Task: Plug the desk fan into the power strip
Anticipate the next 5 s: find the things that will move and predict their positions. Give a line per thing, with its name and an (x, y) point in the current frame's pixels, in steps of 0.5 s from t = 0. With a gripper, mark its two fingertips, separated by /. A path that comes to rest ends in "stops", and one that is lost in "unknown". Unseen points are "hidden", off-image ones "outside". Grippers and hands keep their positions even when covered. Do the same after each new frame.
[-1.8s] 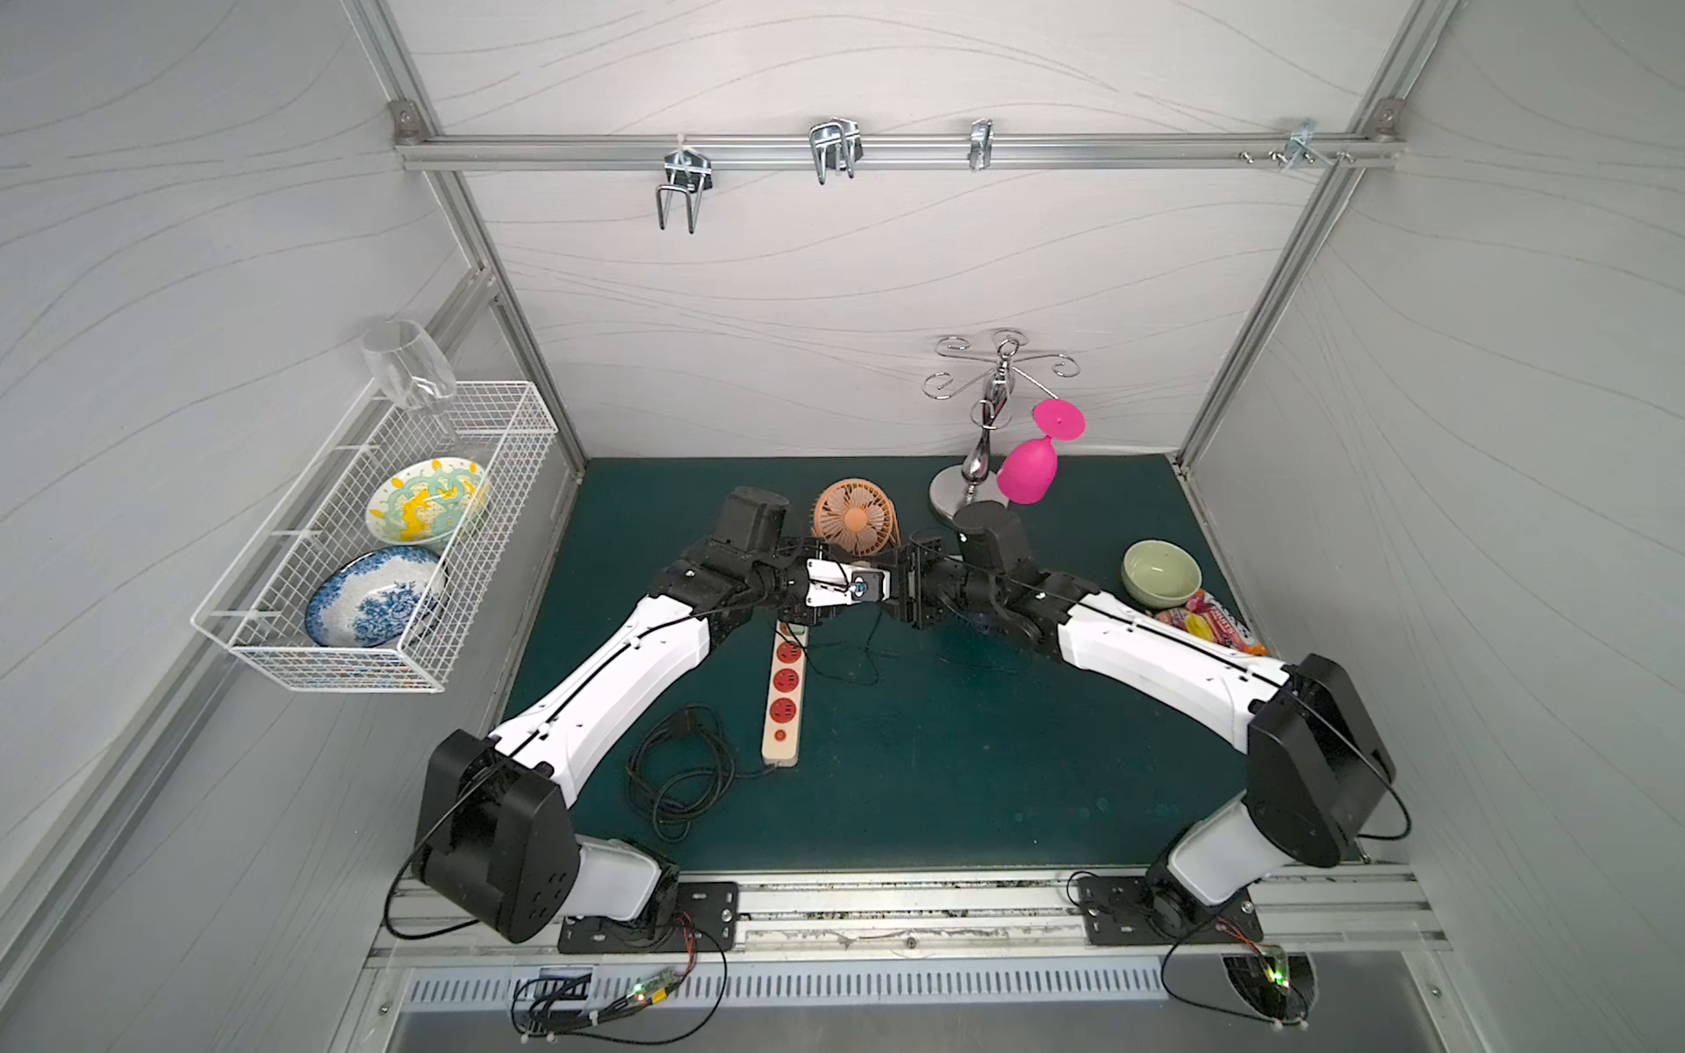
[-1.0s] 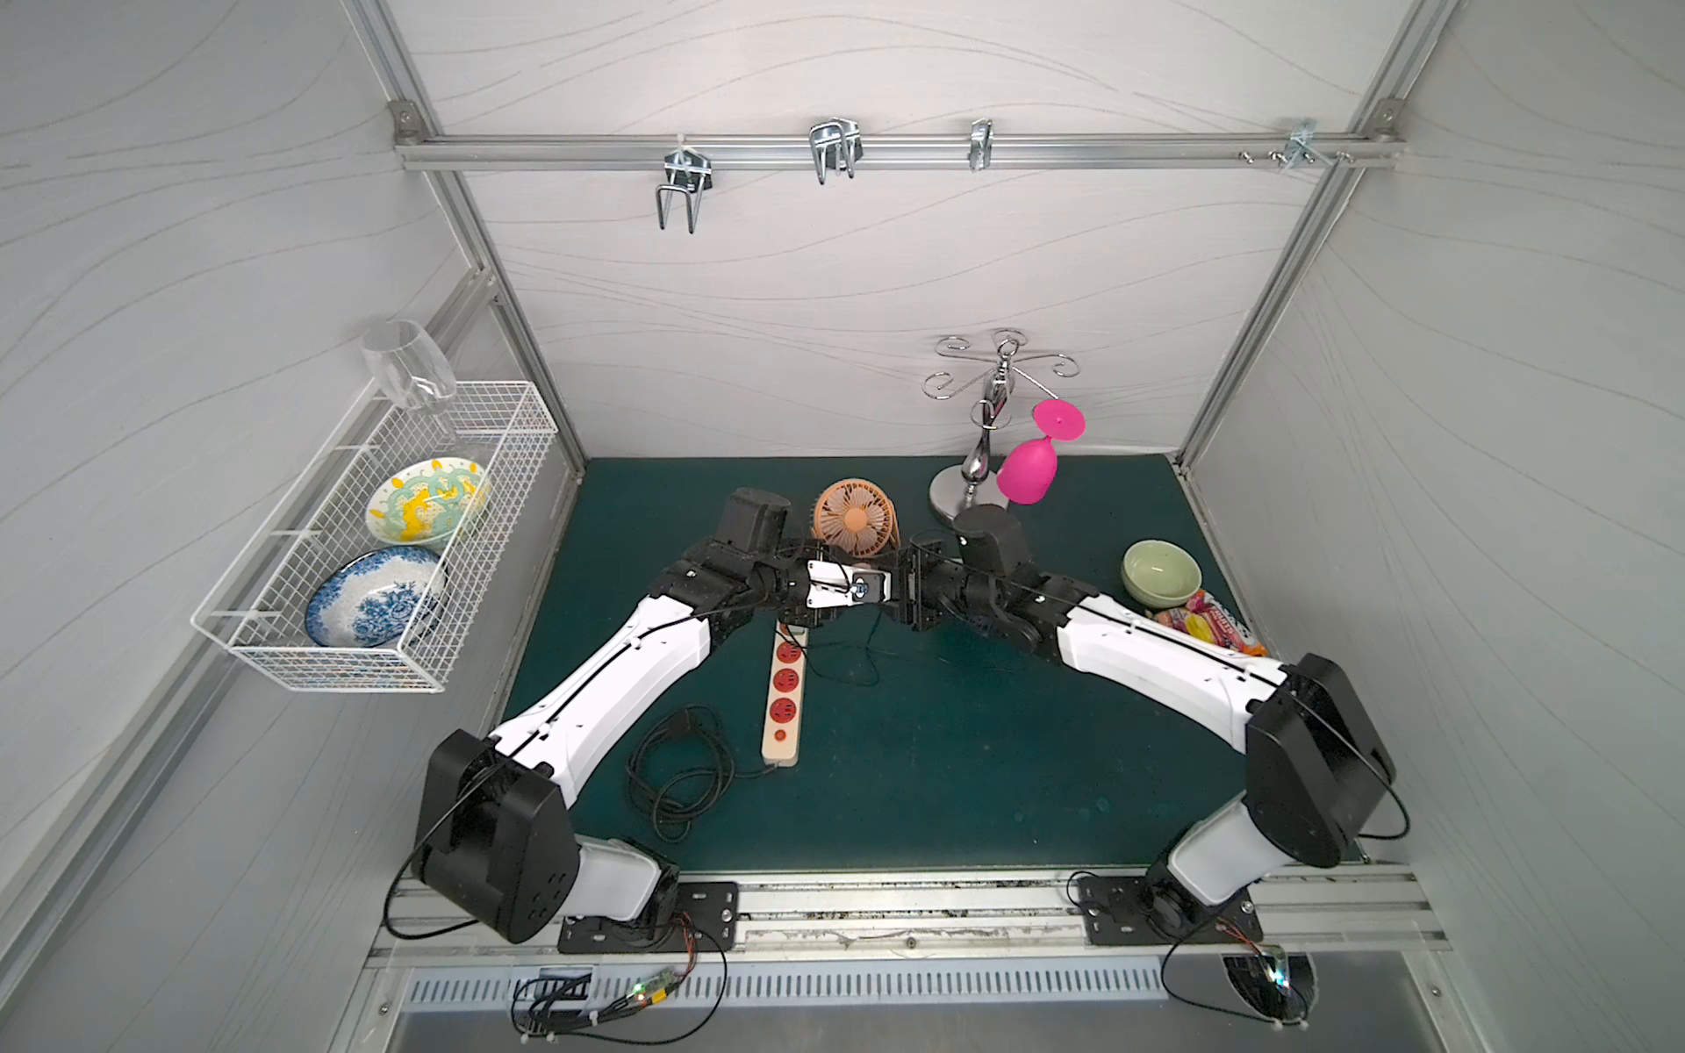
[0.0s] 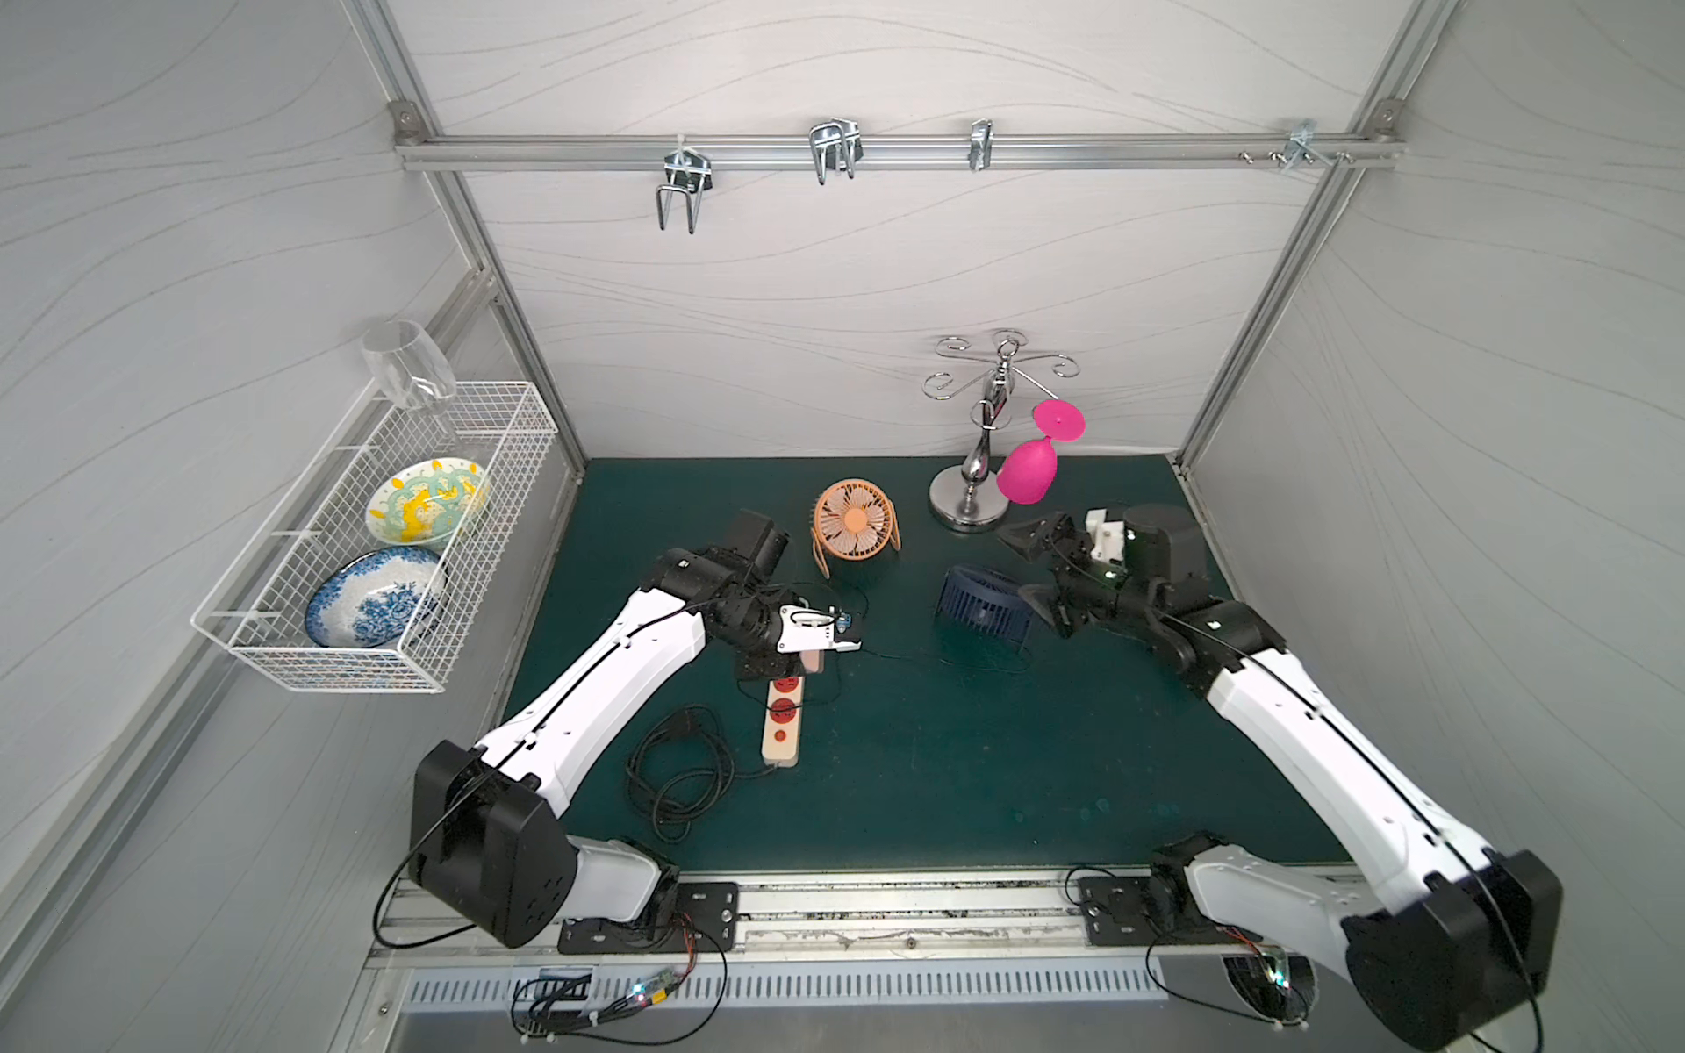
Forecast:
right gripper: (1019, 595)/(1006, 534) (1077, 619)/(1056, 574) (1082, 662)/(1057, 615) (1085, 687)/(1064, 640) stops

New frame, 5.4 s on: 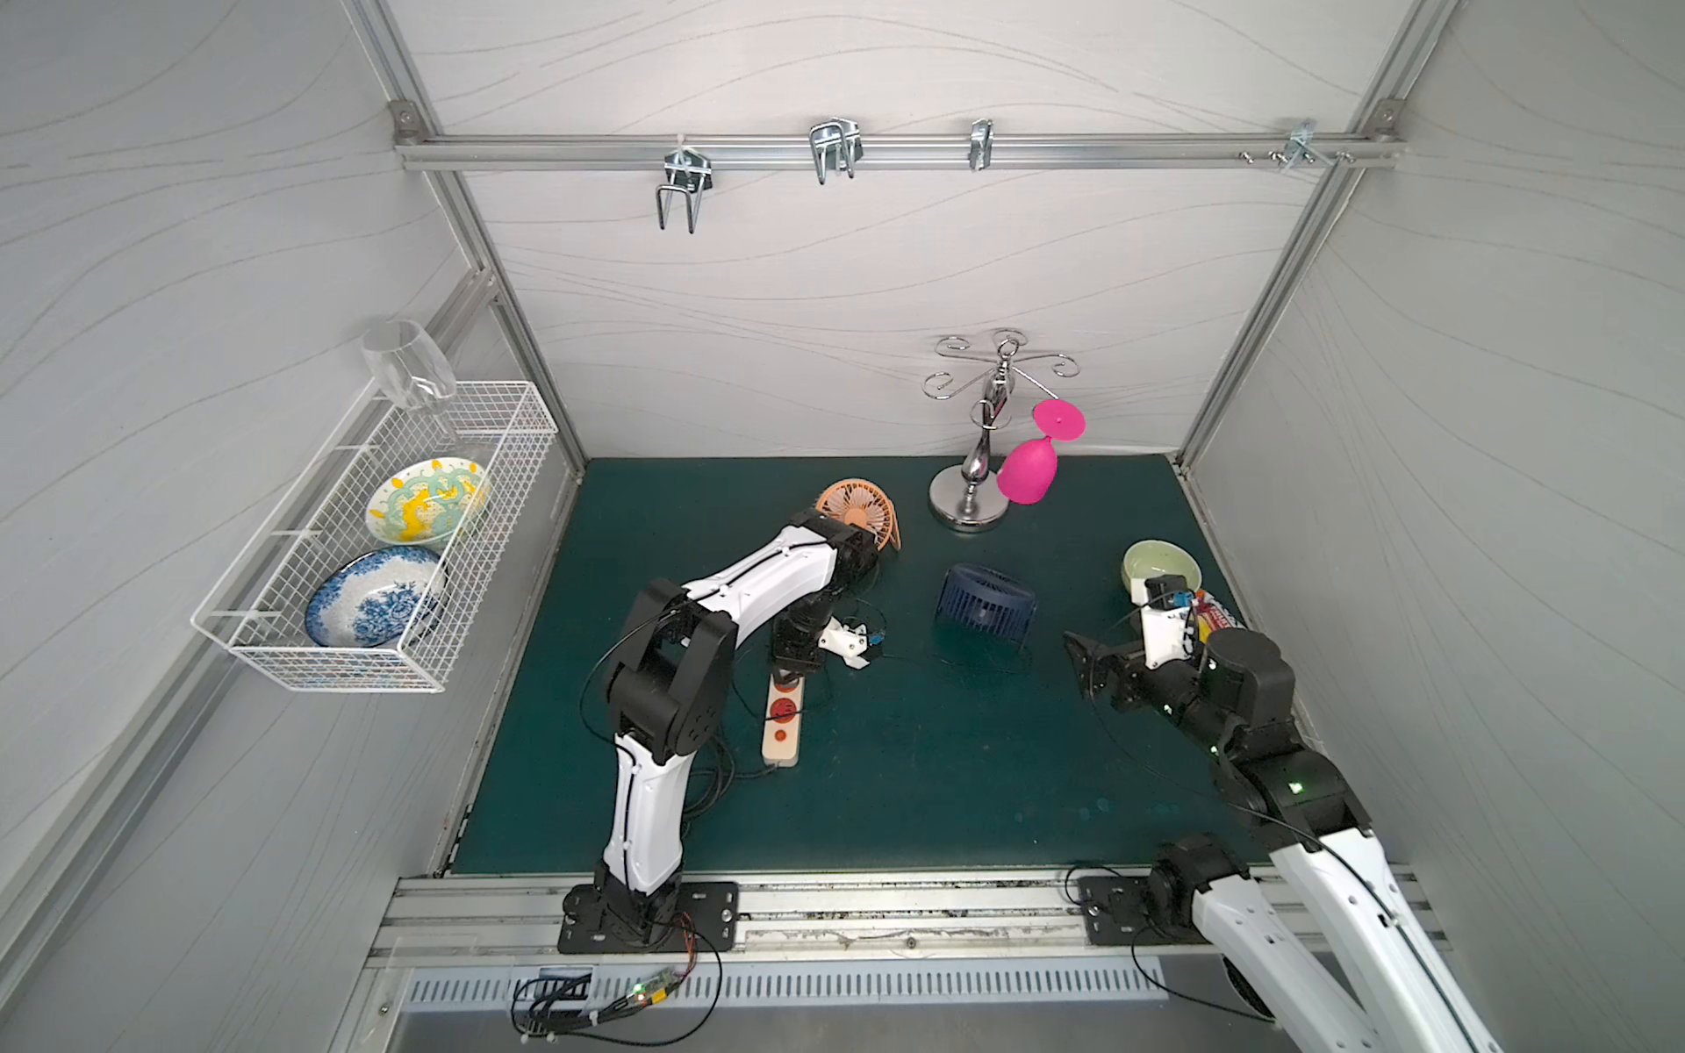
left gripper: (790, 666)/(785, 684) (790, 666)/(785, 684) (790, 666)/(785, 684) (792, 664)/(786, 683) (792, 664)/(787, 682) (789, 665)/(784, 685) (787, 666)/(782, 687) (790, 666)/(785, 687) (805, 665)/(800, 686) (835, 662)/(830, 685) (817, 609)/(802, 632)

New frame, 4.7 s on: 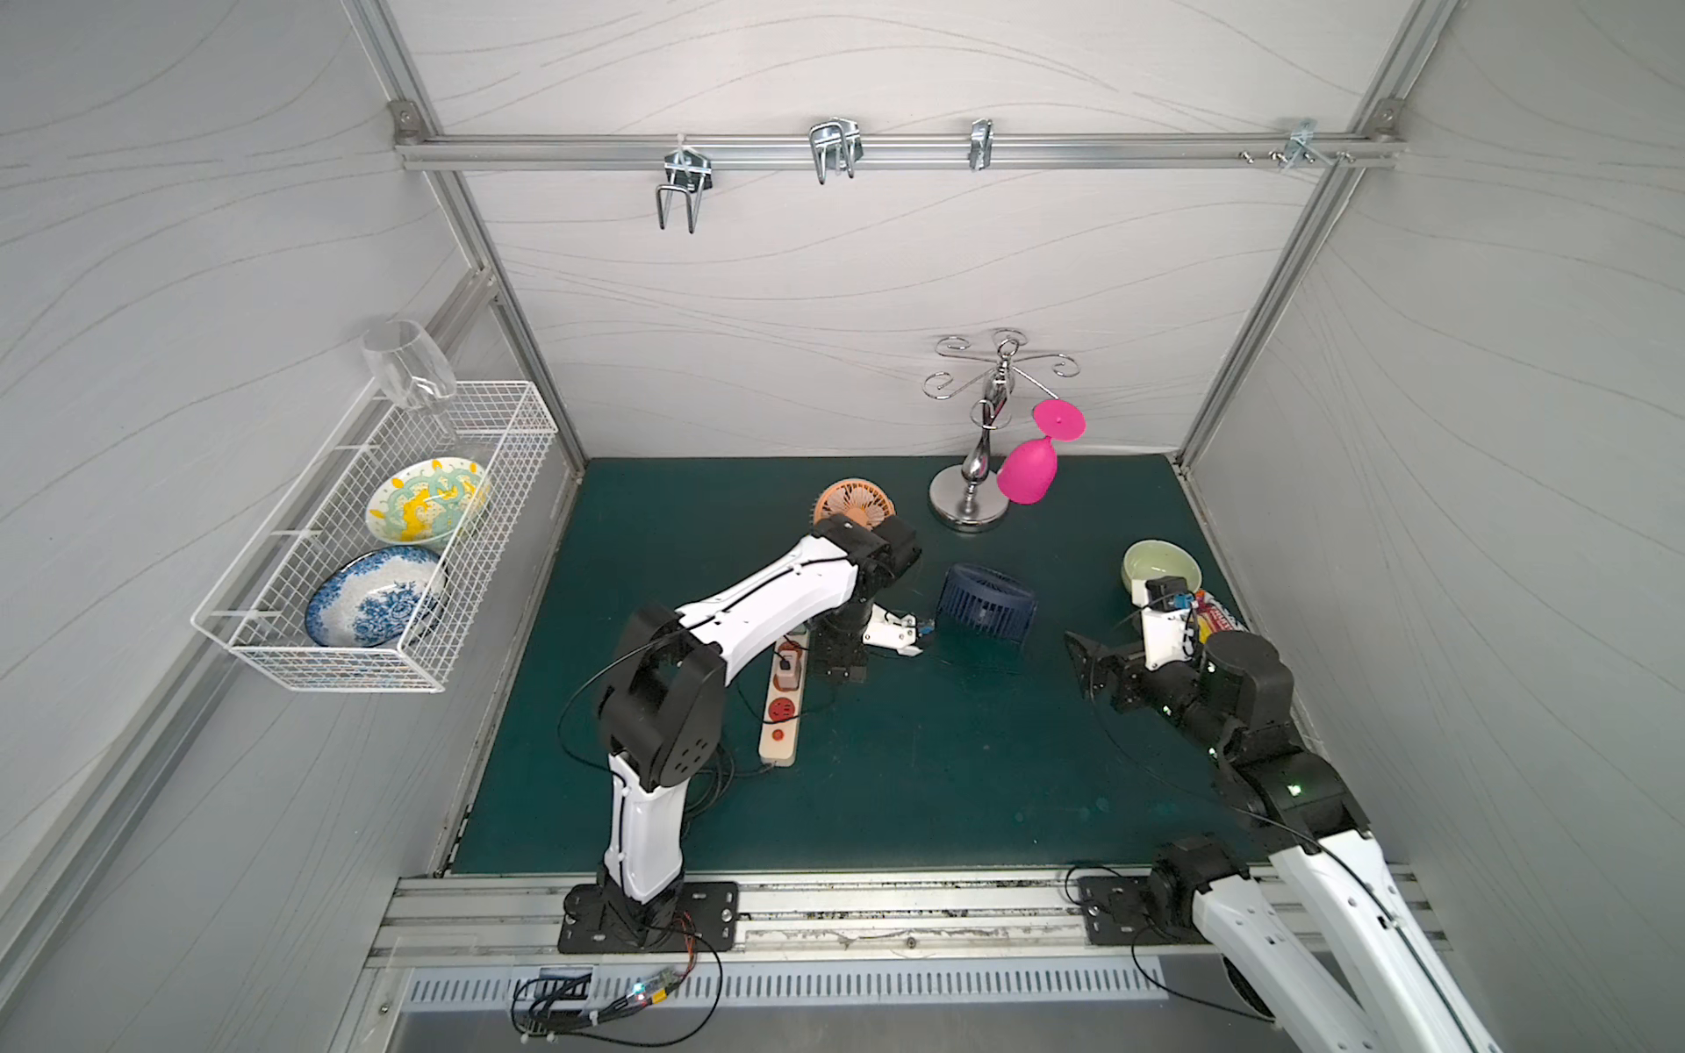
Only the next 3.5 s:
left gripper: (848, 661)/(842, 684) (792, 598)/(778, 626) (727, 584)/(719, 624) (734, 611)/(729, 650) stops
right gripper: (1087, 687)/(1066, 634) (1083, 678)/(1066, 627) (1071, 650)/(1064, 605) (1096, 620)/(1093, 578) (1097, 629)/(1095, 592) stops

